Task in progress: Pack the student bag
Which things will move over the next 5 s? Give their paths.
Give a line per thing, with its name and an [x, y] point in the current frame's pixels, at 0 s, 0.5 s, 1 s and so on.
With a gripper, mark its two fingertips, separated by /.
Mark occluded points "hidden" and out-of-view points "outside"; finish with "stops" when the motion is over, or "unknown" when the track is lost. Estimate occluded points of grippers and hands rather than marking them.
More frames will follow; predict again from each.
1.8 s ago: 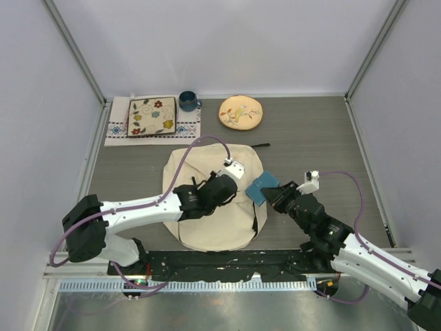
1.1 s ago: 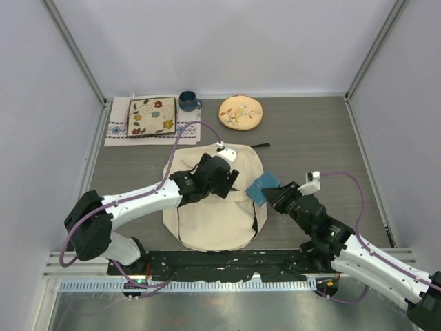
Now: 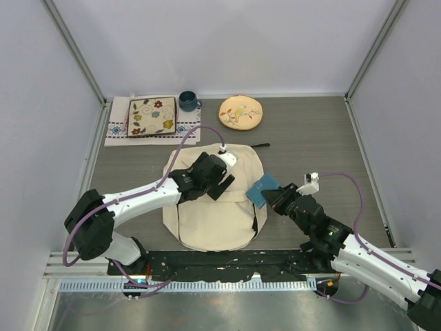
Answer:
cream fabric backpack: [214, 197] [214, 197] [214, 197] [214, 197] [216, 197] [218, 198] [220, 199] [223, 200] [225, 201] [230, 200] [232, 200]
small blue wallet: [263, 190] [263, 190] [262, 190] [262, 190] [258, 190] [249, 194] [239, 198] [231, 201] [232, 193] [239, 185] hidden
robot's left gripper: [201, 172]/[218, 187] [205, 176]/[220, 193] [206, 178]/[222, 193] [214, 182]/[216, 184] [217, 181]/[217, 181] [224, 179]/[225, 180] [225, 179]/[225, 179] [225, 178]/[225, 178] [224, 182]/[224, 182] [229, 182]/[229, 182] [231, 182]/[231, 182]
robot's right gripper: [263, 192]/[264, 193] [263, 192]/[264, 193] [262, 191]/[263, 193] [262, 191]/[264, 192] [258, 192]/[259, 193] [245, 195]/[246, 196] [238, 202]/[239, 204] [232, 201]/[233, 203] [235, 191]/[235, 193] [238, 182]/[238, 184] [226, 180]/[227, 181]

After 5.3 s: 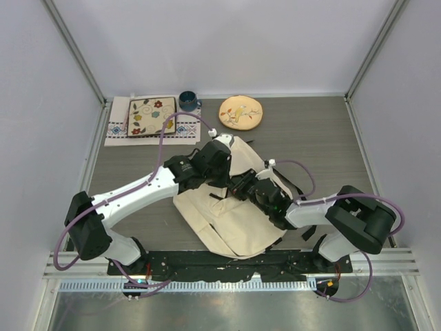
robot's left gripper: [230, 181]/[230, 181] [226, 183]/[226, 183] [226, 183]/[226, 183] [226, 183]/[226, 183] [226, 188]/[239, 191] [213, 190]/[234, 195] [178, 202]/[201, 196] [180, 212]/[202, 203] [188, 211]/[206, 199] [197, 203]/[201, 201] [196, 196]/[196, 196]
robot's right gripper: [221, 179]/[223, 181] [235, 184]/[240, 188] [233, 187]/[235, 188] [227, 182]/[233, 186] [255, 183]/[263, 188] [264, 183]/[274, 188] [259, 187]/[270, 190] [243, 187]/[254, 187] [233, 195]/[244, 193] [230, 196]/[241, 193] [222, 199]/[233, 195]

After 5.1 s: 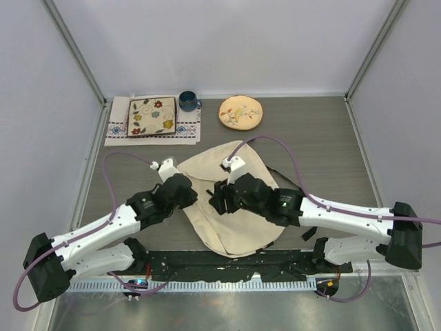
cream fabric backpack: [231, 199] [230, 199] [230, 199] [230, 199] [227, 199] [224, 199] [221, 199] [219, 198] [217, 198] [216, 197] [222, 195]
robot's left gripper: [195, 193]/[195, 193] [192, 191]/[192, 191] [192, 192]/[192, 192] [193, 191]/[193, 191] [191, 191]/[191, 191] [187, 191]/[187, 191] [184, 189]/[184, 189] [180, 187]/[180, 187] [177, 186]/[177, 186] [177, 184]/[177, 184] [186, 178]/[186, 178]
robot's right gripper: [211, 200]/[222, 194] [207, 201]/[217, 194] [208, 196]/[213, 193] [213, 191]/[214, 191] [225, 190]/[225, 189] [236, 186]/[236, 186] [243, 184]/[243, 184] [249, 182]/[249, 183] [249, 182]/[249, 182] [254, 183]/[254, 183] [264, 182]/[264, 182]

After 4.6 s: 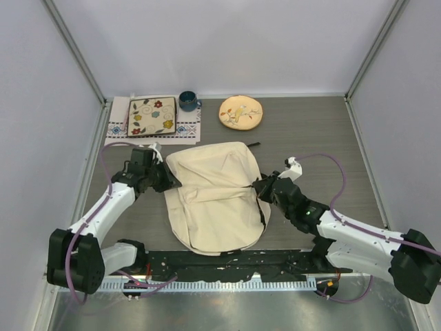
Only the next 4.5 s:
cream fabric backpack: [217, 197] [224, 194] [226, 192] [226, 192] [228, 192] stops
robot's left gripper: [179, 184]/[179, 184] [189, 176]/[189, 176] [163, 176]/[180, 168] [170, 199]/[186, 189] [188, 189]/[203, 181] [172, 182]/[192, 174] [143, 185]/[165, 174] [132, 196]/[154, 183] stops
robot's right gripper: [256, 183]/[257, 183] [267, 179]/[267, 179] [275, 174]/[292, 180] [261, 185]/[278, 190] [254, 191]/[269, 197] [261, 177]/[280, 183] [283, 172]/[305, 179] [267, 174]/[289, 177] [254, 167]/[276, 168] [258, 158]/[281, 157]

